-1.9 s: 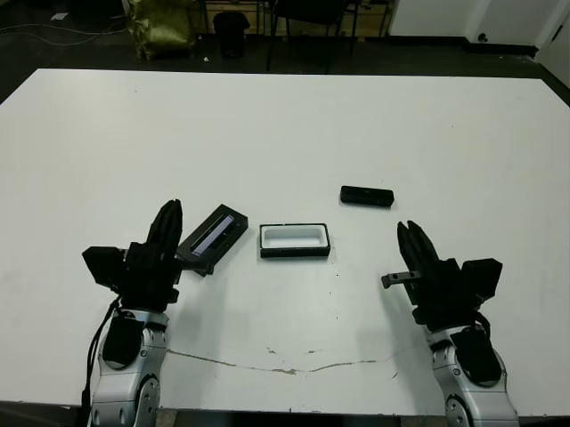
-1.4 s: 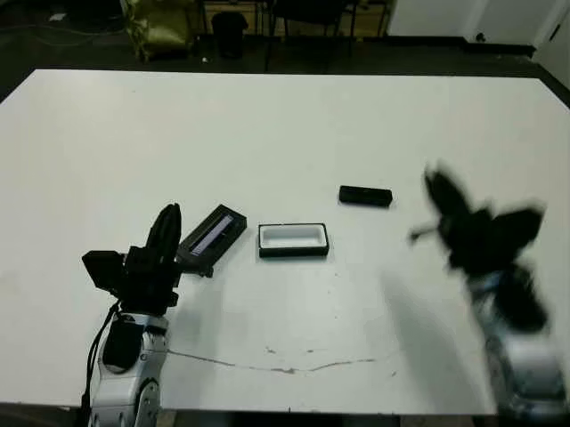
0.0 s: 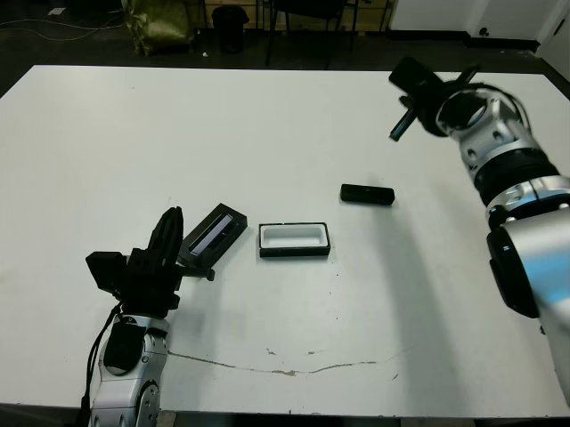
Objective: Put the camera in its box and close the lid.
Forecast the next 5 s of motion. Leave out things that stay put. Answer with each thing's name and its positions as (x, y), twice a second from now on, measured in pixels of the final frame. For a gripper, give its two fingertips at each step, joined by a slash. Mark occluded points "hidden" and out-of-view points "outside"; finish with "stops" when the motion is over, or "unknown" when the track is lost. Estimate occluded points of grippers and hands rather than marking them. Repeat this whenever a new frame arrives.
black bar-shaped camera: (367, 195) (367, 195) (367, 195) (367, 195) (367, 195) (367, 199) (368, 202) (368, 205) (367, 207) (367, 209) (362, 215)
right gripper: (402, 100)/(411, 96) (388, 136)/(397, 133) (376, 167)/(385, 164) (370, 175)/(379, 172) (364, 181)/(373, 179) (366, 184)/(374, 181) (368, 186)/(376, 184) (368, 189)/(376, 186) (367, 193)/(373, 187) (366, 197)/(370, 189) (366, 208)/(369, 200)

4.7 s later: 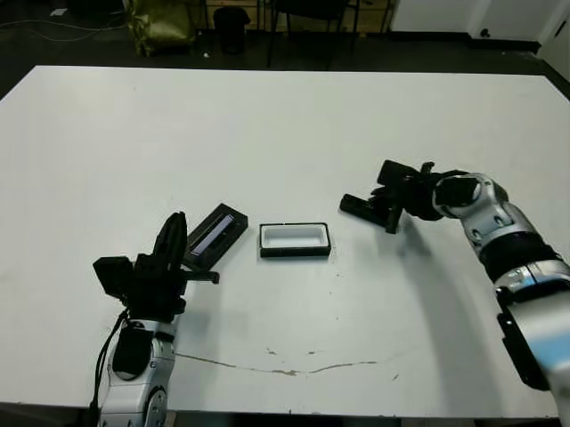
black bar-shaped camera: (365, 210) (361, 218) (346, 223) stops
right gripper: (368, 200)/(371, 192) (365, 213)/(368, 206) (355, 223)/(355, 215) (386, 212)/(390, 205) (392, 203)/(400, 197) (362, 203)/(384, 198) (335, 210)/(386, 205) (322, 210)/(391, 208) (332, 202)/(401, 205) (335, 202)/(403, 205) (340, 207)/(388, 208)

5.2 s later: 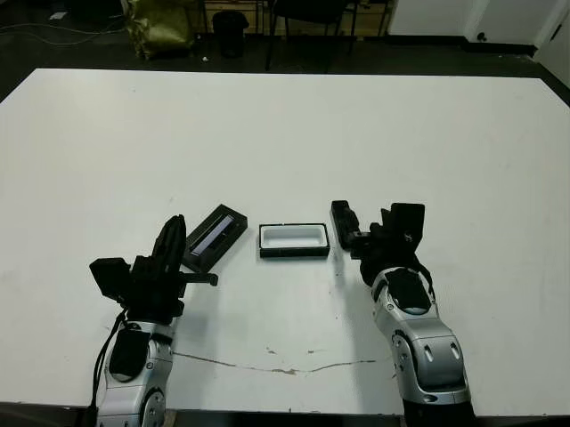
right gripper: (346, 208)/(382, 208) (339, 213)/(380, 209) (333, 213)/(384, 211) (326, 213)/(387, 213) (328, 210)/(388, 211) (332, 210)/(391, 212) (332, 214)/(385, 214) (331, 218)/(380, 217) (331, 220)/(373, 218) (333, 218)/(364, 215) (335, 218)/(359, 215)

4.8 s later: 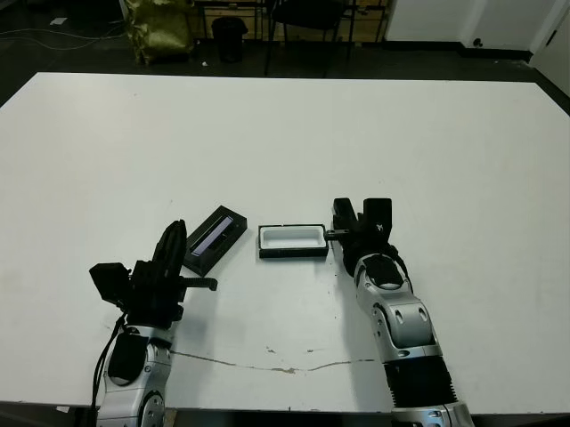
black bar-shaped camera: (346, 222) (346, 226) (379, 182) (355, 155) (314, 190) (297, 206) (295, 211) (294, 218) (296, 233) (292, 234) (291, 234)
right gripper: (335, 216)/(359, 213) (336, 222)/(359, 219) (364, 181)/(387, 174) (346, 163)/(361, 141) (309, 201)/(309, 176) (293, 217)/(290, 192) (291, 222)/(288, 197) (290, 229)/(286, 205) (292, 243)/(289, 220) (288, 244)/(285, 222) (288, 244)/(284, 220)

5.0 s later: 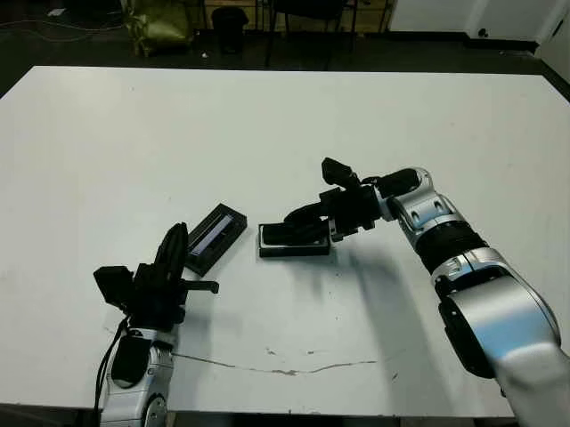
right gripper: (288, 244)/(284, 220) (286, 245)/(283, 222) (284, 246)/(281, 221) (284, 251)/(276, 214) (291, 269)/(279, 218) (304, 247)/(290, 185) (308, 214)/(312, 166) (307, 189)/(334, 162) (305, 200)/(324, 180) (303, 211)/(314, 198) (302, 223)/(307, 215)

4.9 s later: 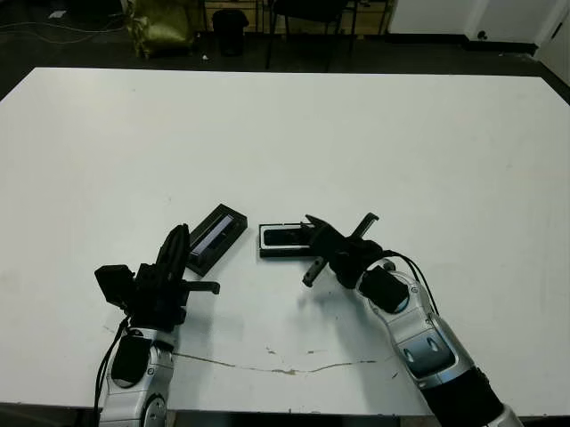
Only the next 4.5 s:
left gripper: (179, 225)/(186, 224) (179, 224)/(186, 223) (178, 223)/(185, 222) (172, 220)/(179, 219) (163, 213)/(172, 213) (163, 207)/(196, 221) (168, 205)/(228, 237) (169, 211)/(224, 244) (170, 216)/(223, 249) (174, 218)/(226, 249)
right gripper: (300, 222)/(305, 215) (314, 223)/(320, 216) (348, 200)/(356, 193) (410, 186)/(421, 182) (416, 212)/(427, 210) (412, 215)/(422, 213) (410, 216)/(420, 214) (407, 217)/(417, 215) stops

